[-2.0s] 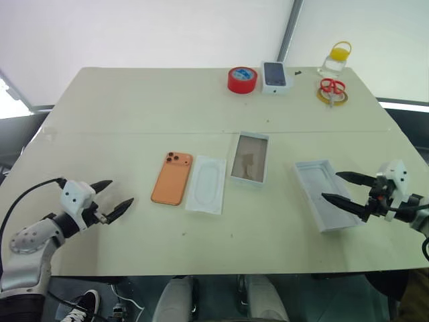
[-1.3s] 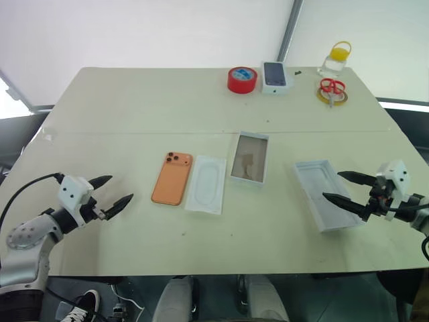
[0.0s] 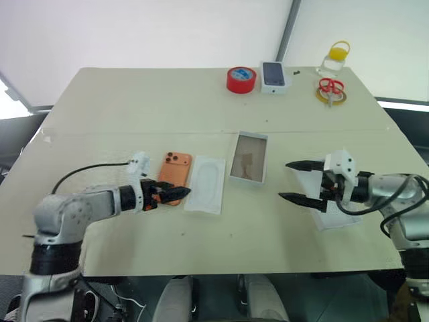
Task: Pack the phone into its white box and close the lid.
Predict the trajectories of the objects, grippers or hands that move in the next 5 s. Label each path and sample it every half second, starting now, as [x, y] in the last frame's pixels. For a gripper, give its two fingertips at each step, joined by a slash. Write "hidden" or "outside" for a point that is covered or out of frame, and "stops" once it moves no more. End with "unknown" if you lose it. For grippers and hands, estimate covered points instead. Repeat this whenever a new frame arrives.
white insert tray: [206, 184] [206, 184] [207, 184] [206, 181] [205, 177] [204, 154] [200, 152] [203, 154] [216, 162] [229, 172] [239, 181]
white box base with brown interior: [249, 159] [249, 159] [249, 159] [249, 159] [249, 159] [249, 159] [248, 162] [243, 177] [241, 181] stops
left gripper: [174, 186]/[191, 190] [203, 183]/[211, 180] [208, 181]/[217, 178] [201, 180]/[207, 178] [194, 178]/[198, 177] [192, 156]/[195, 155] [187, 156]/[190, 154] [190, 158]/[193, 156] [202, 165]/[206, 163] [215, 173]/[219, 171] [224, 179]/[228, 177]
right gripper: [285, 165]/[278, 194] [283, 164]/[276, 192] [284, 163]/[276, 191] [283, 162]/[274, 190] [282, 161]/[272, 189] [249, 166]/[242, 191] [241, 179]/[237, 192] [239, 201]/[236, 205] [241, 199]/[239, 206] [263, 180]/[258, 193] [274, 168]/[268, 184]

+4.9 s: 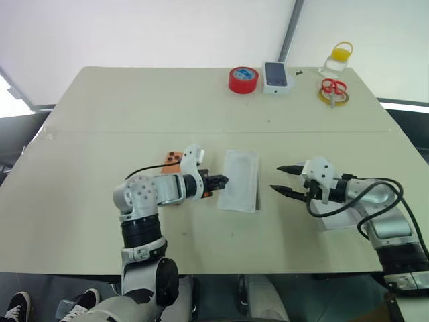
left gripper: [225, 181]/[229, 179] [219, 172]/[226, 170] [212, 163]/[223, 160] [188, 146]/[202, 147] [160, 157]/[173, 166] [144, 164]/[157, 173] [139, 170]/[151, 176] [142, 182]/[153, 184] [146, 185]/[152, 183] [153, 186]/[160, 183] [155, 184]/[163, 180]
right gripper: [276, 168]/[269, 186] [267, 166]/[263, 178] [258, 163]/[256, 170] [241, 165]/[241, 167] [233, 181]/[233, 183] [228, 180]/[228, 182] [231, 168]/[230, 169] [197, 154]/[196, 156] [186, 172]/[186, 174] [184, 175]/[184, 177] [183, 175]/[183, 178]

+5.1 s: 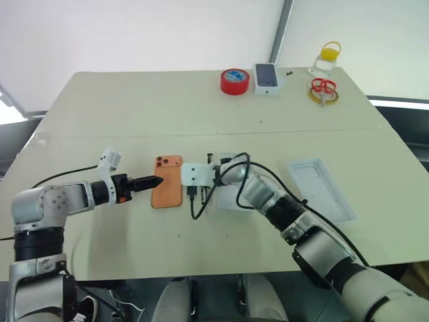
orange phone: [167, 181] [171, 180] [170, 178] [170, 177] [170, 175] [170, 170] [171, 162] [174, 166] [174, 165] [183, 157] [198, 160]
white insert tray: [237, 180] [237, 180] [237, 180] [237, 180] [237, 180] [237, 180] [237, 180] [236, 180] [235, 179] [223, 177] [219, 174]
white box base with brown interior: [237, 182] [237, 182] [237, 182] [237, 182] [237, 182] [237, 182] [237, 182] [236, 182] [235, 181] [223, 179] [219, 176]
left gripper: [156, 184]/[164, 179] [164, 181]/[172, 177] [171, 178]/[177, 175] [171, 182]/[175, 180] [172, 186]/[176, 184] [173, 180]/[177, 178] [175, 173]/[178, 171] [178, 176]/[182, 174] [178, 175]/[181, 173] [187, 168]/[190, 166] [200, 172]/[204, 170]
right gripper: [183, 176]/[183, 178] [186, 175]/[186, 177] [185, 176]/[185, 178] [185, 172]/[184, 175] [187, 166]/[184, 169] [207, 164]/[204, 192] [233, 197]/[235, 223] [234, 202]/[234, 216] [233, 205]/[233, 210] [219, 204]/[219, 207] [214, 198]/[214, 222]

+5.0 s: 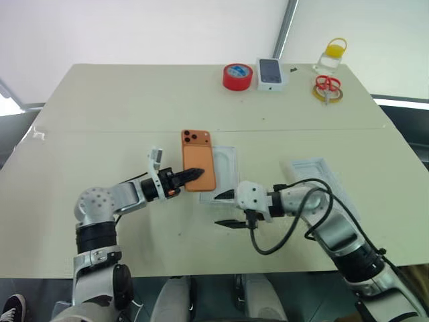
orange phone: [198, 160] [217, 162] [217, 164] [217, 164] [217, 164] [215, 166] [211, 167] [208, 162] [206, 159] [209, 160] [213, 162]
left gripper: [200, 172]/[204, 170] [221, 167]/[227, 164] [217, 178]/[225, 174] [200, 173]/[209, 170] [179, 157]/[197, 160] [180, 161]/[198, 163] [178, 155]/[195, 156] [178, 147]/[186, 147] [183, 144]/[185, 143] [183, 144]/[185, 145] [193, 149]/[195, 149]
right gripper: [214, 198]/[214, 222] [237, 176]/[233, 197] [235, 170]/[231, 191] [235, 161]/[229, 181] [231, 155]/[231, 157] [231, 165]/[230, 167] [228, 177]/[227, 179] [229, 175]/[229, 176] [229, 174]/[229, 175] [231, 172]/[230, 173] [235, 167]/[234, 169]

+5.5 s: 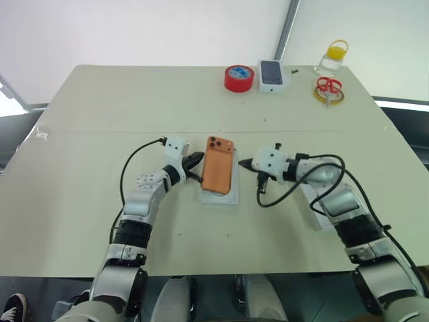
orange phone: [218, 165] [216, 165] [217, 173] [217, 175] [217, 175] [230, 177] [265, 197] [269, 198] stops
white insert tray: [219, 174] [219, 174] [219, 174] [219, 174] [219, 174] [231, 178] [265, 197] [269, 198] stops
white box base with brown interior: [219, 176] [219, 176] [219, 176] [219, 176] [219, 176] [231, 179] [265, 199] [269, 199] stops
white box lid with orange phone picture: [323, 193] [323, 193] [323, 193] [323, 193] [323, 193] [330, 197] [333, 198] stops
left gripper: [202, 153]/[204, 154] [191, 147]/[193, 147] [188, 145]/[190, 145] [187, 152]/[189, 153] [186, 166]/[188, 166] [210, 176]/[212, 177] [243, 193]/[245, 194] [241, 184]/[247, 193] [223, 170]/[234, 193] [200, 171]/[208, 200] [192, 176]/[200, 208]
right gripper: [239, 162]/[238, 164] [212, 154]/[211, 156] [215, 181]/[214, 183] [227, 182]/[226, 184] [243, 164]/[243, 166] [247, 178]/[247, 180] [283, 197]/[283, 200] [292, 184]/[288, 196] [302, 172]/[290, 197] [311, 195]/[295, 212] [309, 207]/[298, 206]

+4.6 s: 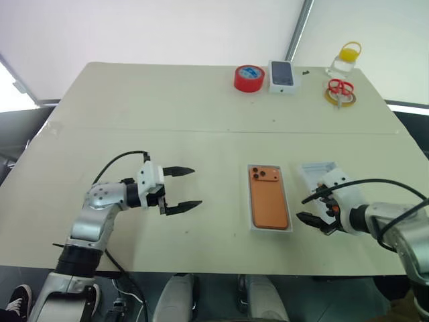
white box lid with orange phone picture: [333, 198] [332, 197] [328, 192] [298, 133] [223, 154] [228, 184] [245, 189] [260, 195] [264, 196] [269, 196] [271, 196]
left gripper: [195, 171]/[202, 201] [192, 176]/[201, 208] [192, 174]/[203, 205] [190, 160]/[205, 187] [195, 166]/[197, 167] [218, 184]/[219, 185] [238, 181]/[240, 182] [253, 182]/[255, 183] [230, 184]/[232, 186] [244, 193]/[246, 195] [245, 191]/[247, 193]
right gripper: [312, 200]/[296, 215] [309, 206]/[299, 205] [310, 199]/[307, 198] [282, 144]/[279, 141] [221, 163]/[217, 159] [225, 186]/[221, 183] [250, 183]/[245, 180] [296, 173]/[290, 169] [289, 175]/[288, 177] [289, 186]/[288, 188] [290, 186]/[290, 188]

